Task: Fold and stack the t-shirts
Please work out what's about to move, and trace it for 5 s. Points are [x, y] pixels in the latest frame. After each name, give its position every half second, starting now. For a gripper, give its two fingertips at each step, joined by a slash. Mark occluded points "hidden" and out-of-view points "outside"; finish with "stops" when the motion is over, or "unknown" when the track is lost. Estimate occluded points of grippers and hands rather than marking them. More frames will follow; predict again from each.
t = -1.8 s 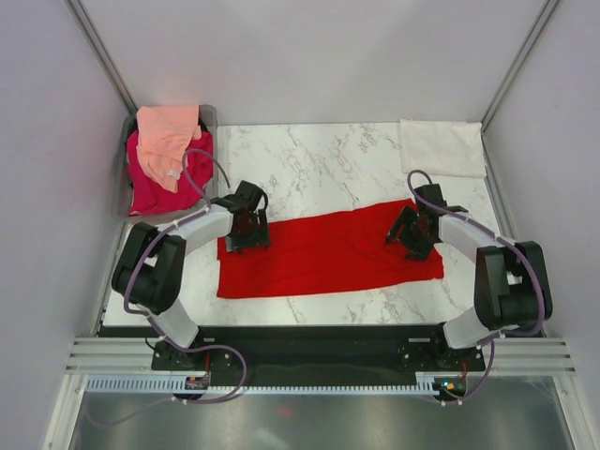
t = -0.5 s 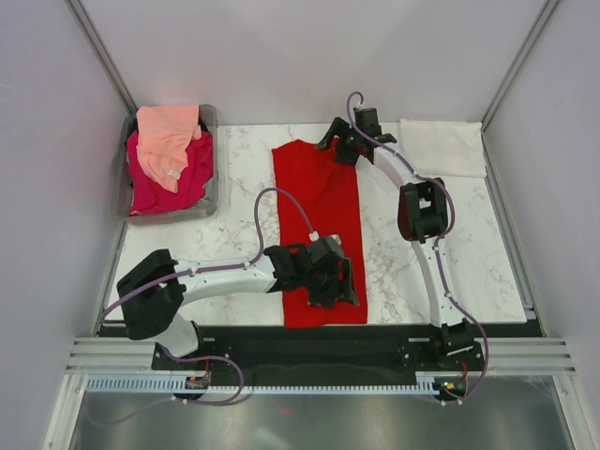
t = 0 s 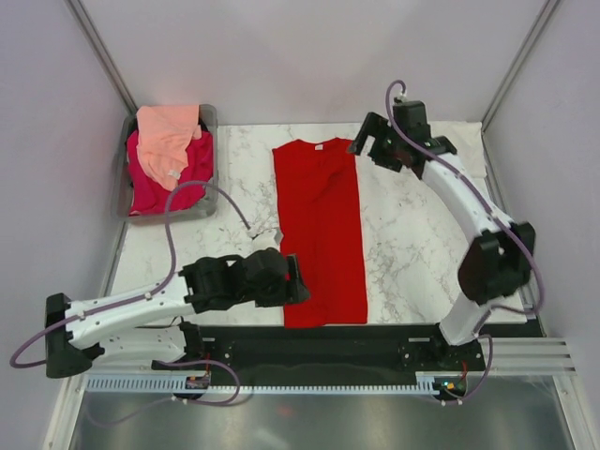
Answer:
red t-shirt: [321, 233] [321, 233] [321, 233] [321, 233] [321, 229] [320, 213] [320, 197] stops
robot's left gripper: [285, 297]/[309, 295] [263, 314]/[285, 311] [268, 317]/[288, 313] [279, 318]/[290, 315] [287, 314]/[287, 314] [281, 257]/[281, 257] [280, 213]/[280, 213] [280, 205]/[287, 202] [256, 190]/[277, 180] [266, 251]/[287, 244] [276, 250]/[295, 244]
robot's right gripper: [350, 152]/[376, 163] [370, 292]/[394, 298] [359, 309]/[374, 312] [364, 310]/[364, 310] [367, 309]/[367, 309] [365, 248]/[365, 248] [363, 198]/[363, 198] [357, 196]/[361, 197] [352, 174]/[370, 177] [355, 241]/[374, 243] [358, 245]/[370, 247]

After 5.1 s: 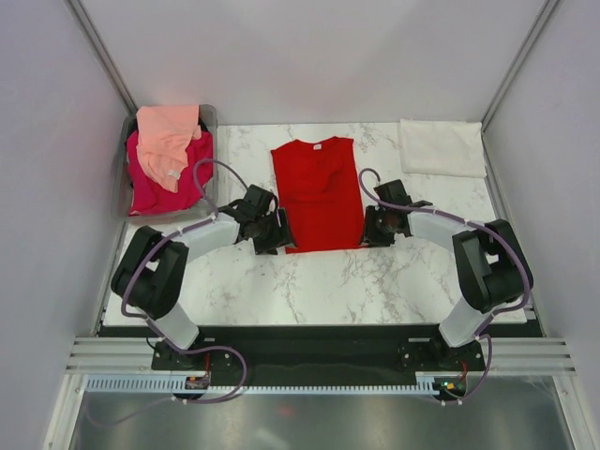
red t-shirt: [318, 195] [318, 195] [321, 199] [325, 240] [324, 243] [323, 238] [321, 232] [320, 229] [320, 229] [320, 229] [324, 223]
robot's left gripper: [278, 252]/[296, 246] [289, 249]/[298, 246] [295, 250]/[295, 250] [303, 283]/[303, 283] [294, 278]/[294, 278] [280, 246]/[280, 246] [279, 220]/[279, 220] [261, 206]/[285, 194] [240, 232]/[267, 224] [220, 261]/[246, 255] [221, 260]/[246, 254]
robot's right gripper: [361, 244]/[368, 245] [360, 243]/[360, 243] [364, 251]/[364, 251] [376, 274]/[376, 274] [384, 255]/[384, 255] [368, 225]/[368, 225] [361, 205]/[361, 205] [350, 178]/[377, 183] [357, 208]/[383, 214] [347, 209]/[365, 215] [353, 210]/[353, 210]

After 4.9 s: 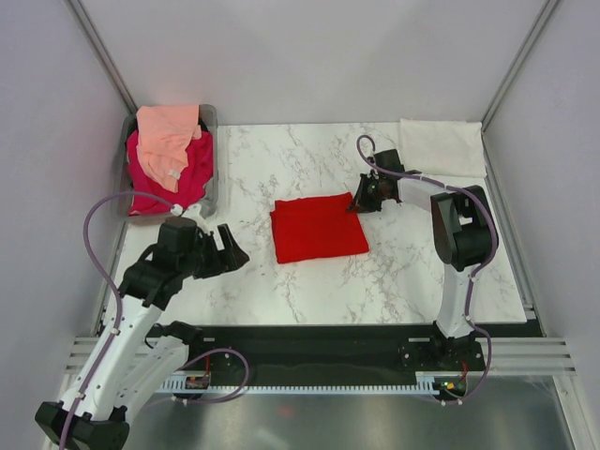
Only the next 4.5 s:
red t-shirt: [319, 228] [355, 194] [395, 156] [415, 140] [420, 134] [427, 140] [432, 147] stops
robot's left gripper: [221, 263]/[247, 257] [216, 256]/[240, 250] [213, 255]/[237, 248] [214, 255]/[237, 249] [215, 255]/[237, 249] [217, 256]/[238, 251] [217, 256]/[239, 251] [213, 255]/[237, 249] stops
robot's right gripper: [351, 211]/[351, 211] [377, 164]/[377, 164] [415, 119]/[415, 119] [430, 110]/[430, 110] [435, 101]/[435, 101] [459, 108]/[459, 108] [474, 134]/[500, 143] [433, 108]/[461, 123] [406, 215]/[435, 226] [412, 216]/[442, 225]

